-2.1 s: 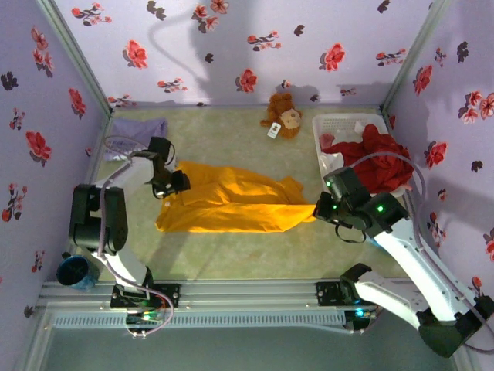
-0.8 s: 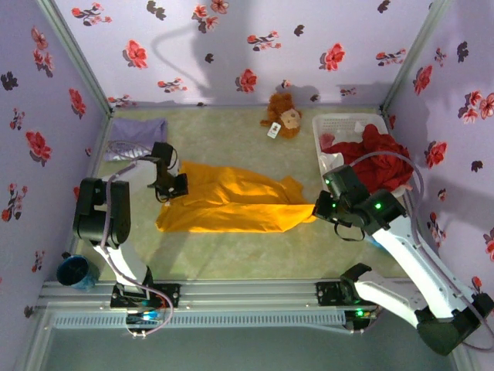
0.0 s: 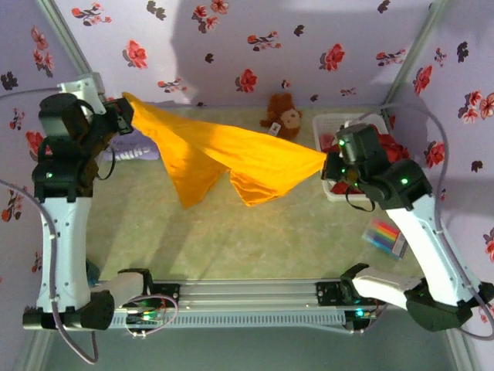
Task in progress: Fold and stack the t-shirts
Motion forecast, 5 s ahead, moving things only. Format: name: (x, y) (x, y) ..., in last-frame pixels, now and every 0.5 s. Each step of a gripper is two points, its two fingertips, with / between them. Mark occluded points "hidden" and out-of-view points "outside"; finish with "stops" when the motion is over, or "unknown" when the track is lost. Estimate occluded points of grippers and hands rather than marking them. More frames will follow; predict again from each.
orange t-shirt: (219, 152) (218, 156) (224, 171) (230, 185) (235, 200) (232, 192) (230, 188) (230, 188) (230, 188) (230, 188) (225, 190)
robot's left gripper: (126, 101)/(126, 101) (86, 96)/(87, 96) (7, 80)/(8, 80) (43, 63)/(43, 63) (145, 105)/(146, 105) (166, 107)/(166, 107) (145, 90)/(165, 87) (147, 174)/(163, 164) (165, 228)/(165, 227) (165, 231)/(166, 231) (154, 221)/(155, 221)
robot's right gripper: (332, 161)/(333, 161) (363, 130)/(363, 130) (411, 113)/(411, 113) (394, 106)/(394, 106) (313, 127)/(314, 127) (297, 127)/(298, 127) (297, 116)/(313, 112) (293, 182)/(309, 181) (294, 219)/(303, 221) (297, 228)/(299, 228) (277, 239)/(284, 240)

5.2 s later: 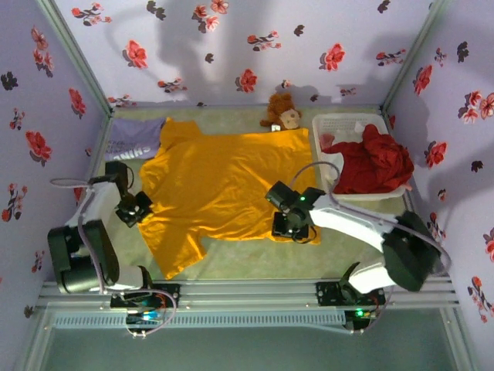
orange t-shirt: (222, 191) (222, 191) (222, 191) (222, 191) (222, 191) (222, 191) (224, 196) (225, 201) (225, 190) (225, 182) (224, 180)
robot's left gripper: (148, 217)/(149, 216) (144, 227)/(147, 225) (144, 236)/(149, 232) (145, 243)/(152, 235) (138, 240)/(147, 230) (147, 231)/(147, 231) (146, 235)/(146, 235) (144, 242)/(144, 242) (140, 206)/(140, 206) (142, 191)/(143, 190) (143, 190)/(143, 190)
robot's right gripper: (279, 233)/(290, 235) (320, 233)/(328, 238) (316, 238)/(324, 243) (317, 239)/(319, 240) (317, 239)/(319, 240) (318, 238)/(318, 238) (321, 247)/(322, 247) (328, 252)/(328, 252) (325, 232)/(325, 232) (324, 209)/(324, 209) (324, 202)/(324, 202)

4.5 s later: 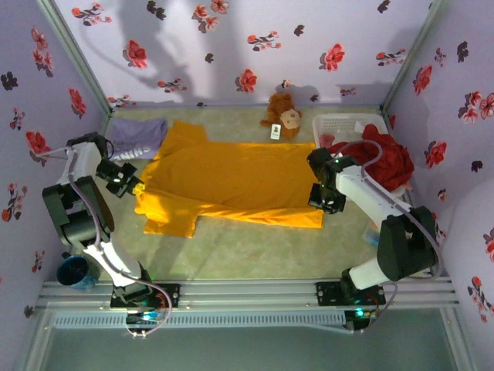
robot's left gripper: (143, 191)/(143, 191) (143, 190)/(143, 190) (143, 193)/(147, 188) (133, 196)/(141, 185) (144, 226)/(153, 215) (152, 232)/(156, 227) (155, 230)/(155, 230) (154, 227)/(154, 227) (144, 198)/(144, 198) (161, 234)/(168, 228) (163, 237)/(170, 232)
robot's right gripper: (324, 209)/(324, 209) (324, 202)/(324, 202) (320, 196)/(325, 198) (315, 191)/(327, 195) (289, 202)/(301, 206) (203, 210)/(216, 211) (192, 226)/(203, 226) (195, 228)/(196, 228) (200, 207)/(200, 207) stops

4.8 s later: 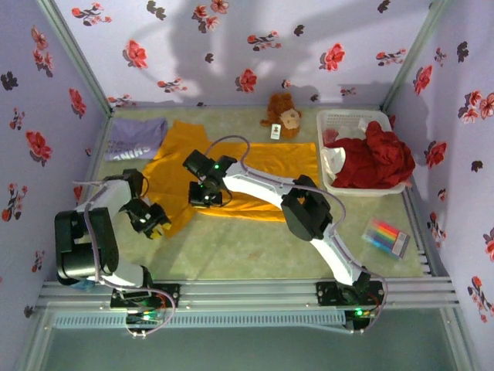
orange t-shirt: (224, 179) (225, 178) (225, 177) (225, 177) (225, 177) (225, 177) (225, 177) (225, 177) (225, 177) (219, 193) (218, 196)
robot's left gripper: (161, 235)/(168, 229) (166, 237)/(167, 236) (161, 193)/(161, 192) (165, 174)/(165, 174) (168, 160)/(168, 160) (170, 160)/(170, 160) (170, 160)/(178, 153) (169, 189)/(171, 187) (164, 200)/(165, 200) (152, 217)/(152, 217) (159, 209)/(164, 206)
robot's right gripper: (197, 206)/(198, 206) (196, 208)/(196, 208) (198, 205)/(199, 205) (205, 179)/(206, 179) (210, 175)/(210, 176) (211, 171)/(211, 171) (216, 161)/(226, 166) (257, 197)/(263, 198) (275, 218)/(276, 218) (275, 236)/(275, 236) (285, 226)/(288, 226)

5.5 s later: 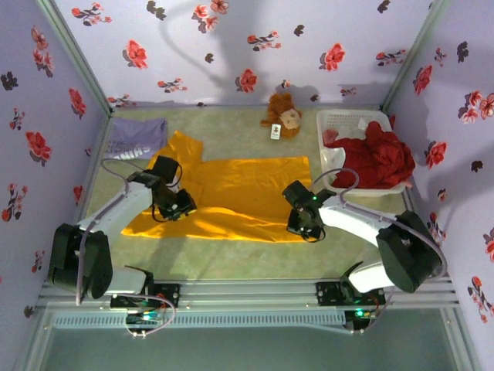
orange t-shirt: (218, 196) (218, 196) (218, 196) (218, 196) (218, 198) (218, 206) stops
robot's left gripper: (187, 214)/(193, 210) (189, 214)/(195, 210) (185, 218)/(191, 214) (154, 221)/(156, 220) (154, 225)/(155, 223) (152, 240)/(155, 236) (134, 186)/(142, 178) (149, 149)/(160, 144) (170, 139)/(180, 136) (175, 142)/(177, 142) (175, 143)/(175, 143)
robot's right gripper: (298, 231)/(300, 232) (300, 208)/(301, 209) (292, 199)/(295, 200) (289, 230)/(292, 231) (289, 233)/(292, 234) (303, 247)/(307, 249) (294, 218)/(303, 221) (286, 182)/(297, 184) (281, 179)/(292, 180) (286, 176)/(298, 177) (285, 155)/(298, 157)

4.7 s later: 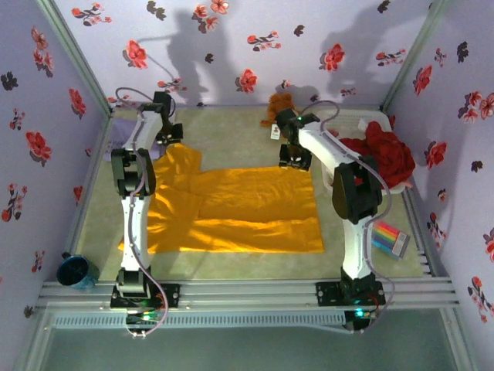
orange t-shirt: (218, 206) (218, 206) (218, 206) (218, 206) (218, 206) (219, 208) (219, 208) (219, 209) (218, 206) (220, 215) (221, 221)
robot's left gripper: (176, 143)/(176, 143) (174, 139)/(174, 139) (174, 140)/(175, 140) (174, 141)/(175, 141) (169, 136)/(170, 136) (161, 149)/(162, 149) (154, 165)/(155, 165) (148, 155)/(149, 155) (143, 143)/(144, 143) (141, 167)/(142, 166) (145, 199)/(145, 199)
robot's right gripper: (287, 167)/(300, 169) (291, 157)/(303, 159) (300, 160)/(311, 161) (303, 165)/(308, 166) (304, 169)/(304, 169) (304, 176)/(305, 176) (309, 185)/(309, 185) (303, 166)/(304, 166) (304, 162)/(304, 162) (309, 174)/(309, 174) (310, 198)/(315, 198)

